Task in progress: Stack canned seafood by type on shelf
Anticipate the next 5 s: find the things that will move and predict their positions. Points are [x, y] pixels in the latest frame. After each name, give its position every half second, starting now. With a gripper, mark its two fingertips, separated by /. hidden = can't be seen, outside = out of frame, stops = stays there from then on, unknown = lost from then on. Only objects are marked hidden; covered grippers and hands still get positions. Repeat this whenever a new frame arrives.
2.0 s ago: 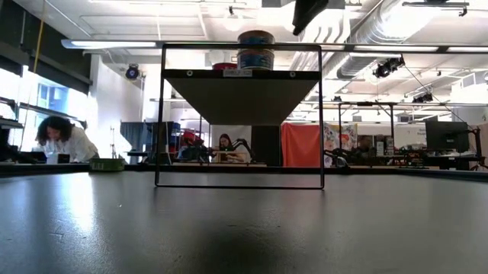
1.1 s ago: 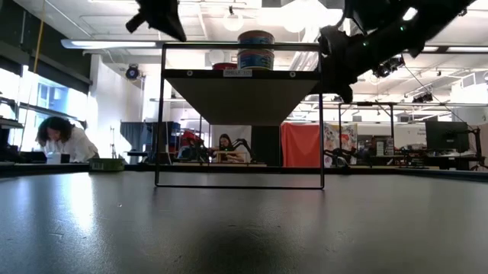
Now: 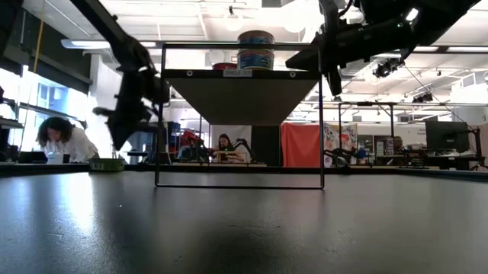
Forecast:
green tuna can: [107, 165] [113, 165] [87, 167] [37, 171] hidden hidden hidden [5, 180] [5, 180] [23, 181] [101, 185]
black metal shelf: [240, 113] [240, 113] [245, 111] [254, 109] [255, 108] [252, 108] [249, 109] [244, 109] [236, 109] stops
left gripper: [116, 151]/[119, 151] [120, 159]/[123, 159] [88, 158]/[92, 157] [29, 155]/[34, 154] outside outside outside outside outside outside outside
right gripper: [286, 62]/[287, 66] [286, 62]/[287, 66] [288, 55]/[289, 59] [291, 43]/[293, 47] [297, 12]/[298, 17] [309, 26]/[311, 31] [322, 52]/[325, 57] [334, 73]/[338, 78] [341, 70]/[348, 76] [375, 65]/[383, 72] [400, 56]/[409, 63]

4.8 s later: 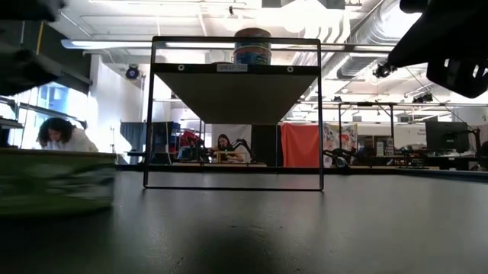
green tuna can: [52, 183] [175, 187] [326, 195] [333, 191] [332, 190] [324, 184] [311, 156] [271, 142] [271, 142] [275, 142] [277, 142]
left gripper: outside [186, 156]/[195, 154] [314, 148]/[323, 144] [247, 120]/[259, 114] [257, 139]/[267, 131] [263, 152]/[273, 145] [249, 164]/[262, 154] [204, 210]/[217, 204] [146, 202]/[161, 195] outside outside
right gripper: [388, 59]/[396, 67] [418, 50]/[427, 58] [416, 37]/[426, 44] [412, 63]/[421, 70] [406, 182]/[417, 194] [394, 166]/[404, 178] [373, 106]/[382, 117] [328, 61]/[341, 68] outside [263, 82]/[342, 85] [258, 122]/[338, 135]

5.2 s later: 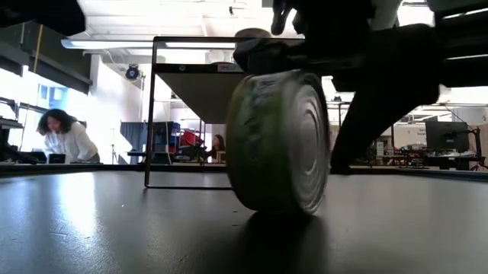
green tuna can: [278, 142] [264, 82] [258, 2] [270, 13] [256, 41] [253, 59] [252, 59] [252, 59] [252, 59] stops
right gripper: [255, 148]/[336, 169] [252, 145]/[320, 160] outside outside [245, 54]/[261, 61] [244, 67]/[262, 70] [244, 67]/[262, 70] [244, 67]/[263, 70] [244, 67]/[264, 70] [244, 66]/[268, 69] [243, 65]/[271, 68]

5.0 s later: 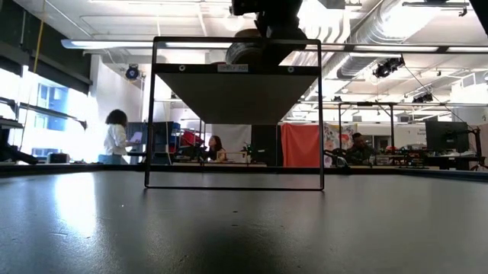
green tuna can: [248, 59] [253, 59] [252, 59] [258, 64] stops
blue seafood can: [252, 38] [252, 38] [252, 38] [252, 38] [252, 38] [252, 38] [252, 38] [252, 38] [252, 38] [252, 38] [262, 39]
left gripper: outside outside outside outside outside outside outside [230, 34]/[233, 32] [216, 71]/[220, 70] [223, 68]/[226, 67] [239, 53]/[242, 50]
right gripper: [243, 65]/[271, 68] [249, 64]/[279, 69] [253, 61]/[277, 66] [268, 55]/[276, 61] [281, 25]/[284, 27] [313, 25]/[319, 34] [338, 62]/[343, 72] [339, 87]/[343, 92] [339, 83]/[342, 87] [335, 78]/[339, 81] [335, 77]/[337, 80]

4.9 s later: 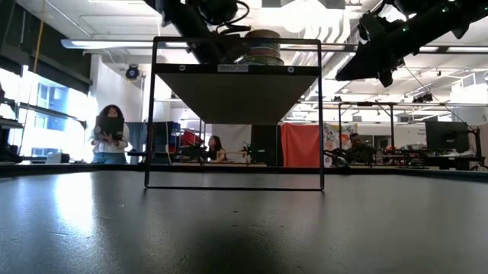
left gripper: [246, 52]/[249, 49] [210, 56]/[213, 54] [217, 33]/[220, 29] [165, 29]/[165, 23] [142, 36]/[142, 30] [139, 51]/[139, 46] [138, 57]/[138, 52] [138, 59]/[138, 53] [133, 49]/[133, 43] [124, 32]/[123, 26] [120, 27]/[119, 21]
right gripper: [335, 78]/[338, 81] [334, 74]/[336, 78] [329, 47]/[332, 51] [332, 22]/[333, 26] [334, 12]/[336, 17] [337, 13]/[339, 18] [380, 7]/[382, 12] [397, 48]/[400, 53] [395, 68]/[398, 74] [398, 53]/[400, 59] [398, 55]/[400, 61]

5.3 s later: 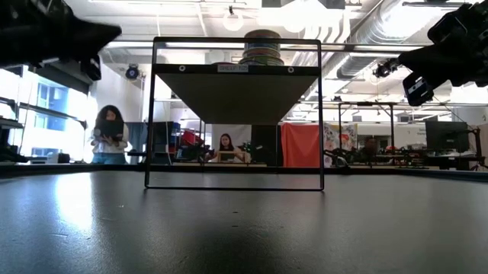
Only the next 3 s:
left gripper: [120, 33]/[120, 27] [118, 64]/[118, 58] stops

